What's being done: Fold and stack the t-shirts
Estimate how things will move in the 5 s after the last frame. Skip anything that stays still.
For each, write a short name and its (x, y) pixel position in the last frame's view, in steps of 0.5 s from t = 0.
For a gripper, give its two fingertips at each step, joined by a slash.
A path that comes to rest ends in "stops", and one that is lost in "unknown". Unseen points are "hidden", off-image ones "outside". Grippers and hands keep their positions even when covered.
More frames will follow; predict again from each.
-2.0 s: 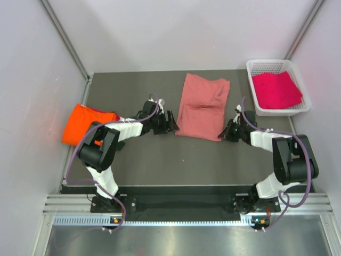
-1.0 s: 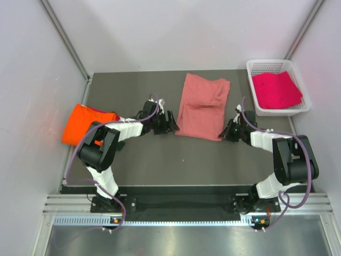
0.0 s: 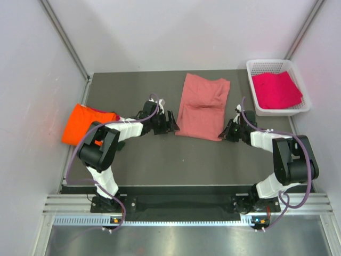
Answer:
salmon pink t-shirt: (202, 108) (202, 108) (202, 108) (200, 112) (197, 118) (195, 125) (194, 132) (194, 128) (194, 118) stops
robot's left gripper: (168, 132)/(179, 130) (168, 133)/(180, 130) (173, 134)/(181, 132) (180, 137)/(180, 137) (172, 149)/(172, 149) (172, 127)/(172, 127) (172, 164)/(172, 164) (174, 156)/(174, 156) (172, 108)/(172, 108) (156, 106)/(170, 100) (134, 118)/(148, 116)
robot's right gripper: (220, 136)/(220, 136) (220, 136)/(220, 136) (220, 136)/(220, 136) (220, 137)/(220, 137) (218, 148)/(218, 148) (221, 127)/(221, 127) (222, 158)/(222, 158) (224, 151)/(224, 151) (219, 107)/(219, 107) (215, 100)/(228, 106) (219, 113)/(233, 117)

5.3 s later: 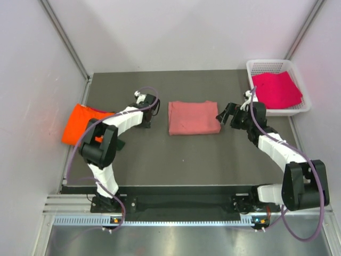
stack of folded orange, white and green shirts: (93, 128) (108, 124) (123, 120) (135, 117) stops
robot's left gripper: (129, 126)/(140, 126) (119, 123)/(127, 124) (122, 124)/(122, 124) (153, 109)/(164, 107) (153, 112)/(170, 108) (162, 116)/(177, 112) (164, 116)/(178, 112) (166, 114)/(177, 110) (173, 110)/(179, 107) (177, 111)/(177, 111) (177, 111)/(177, 111)
robot's right gripper: (217, 117)/(231, 120) (216, 117)/(230, 120) (216, 118)/(230, 121) (218, 118)/(233, 121) (218, 116)/(232, 121) (215, 112)/(229, 117) (213, 112)/(224, 118) (211, 107)/(220, 112) (209, 108)/(214, 110) (212, 111)/(212, 111) (213, 113)/(213, 113)

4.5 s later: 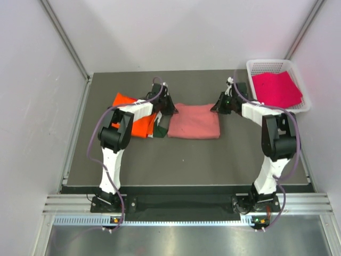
salmon pink t-shirt: (194, 122) (195, 124) (176, 122) (137, 119) (129, 116) stops
robot's left gripper: (177, 112)/(177, 112) (176, 111)/(176, 111) (158, 109)/(158, 109) (110, 104)/(110, 104) (111, 97)/(112, 97) (113, 94)/(123, 87) (102, 86)/(113, 77) (104, 103)/(112, 93) (106, 105)/(113, 95) (108, 106)/(114, 97) (116, 111)/(121, 103)
robot's right gripper: (212, 110)/(212, 110) (213, 113)/(213, 113) (203, 115)/(203, 115) (157, 112)/(157, 112) (141, 108)/(141, 108) (154, 97)/(166, 99) (157, 97)/(167, 97) (172, 106)/(179, 105) (125, 119)/(130, 119) (118, 117)/(122, 118) (123, 125)/(126, 126)

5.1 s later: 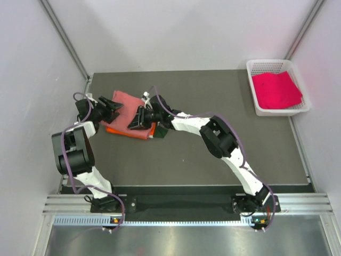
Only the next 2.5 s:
robot's left gripper: (118, 113)/(122, 104) (117, 110)/(123, 101) (134, 95)/(144, 90) (149, 128)/(163, 127) (151, 132)/(166, 133) (151, 131)/(165, 132)
robot's right gripper: (129, 127)/(131, 128) (156, 109)/(161, 111) (196, 106)/(203, 106) (218, 127)/(234, 128) (223, 130)/(240, 132) (223, 129)/(240, 131)

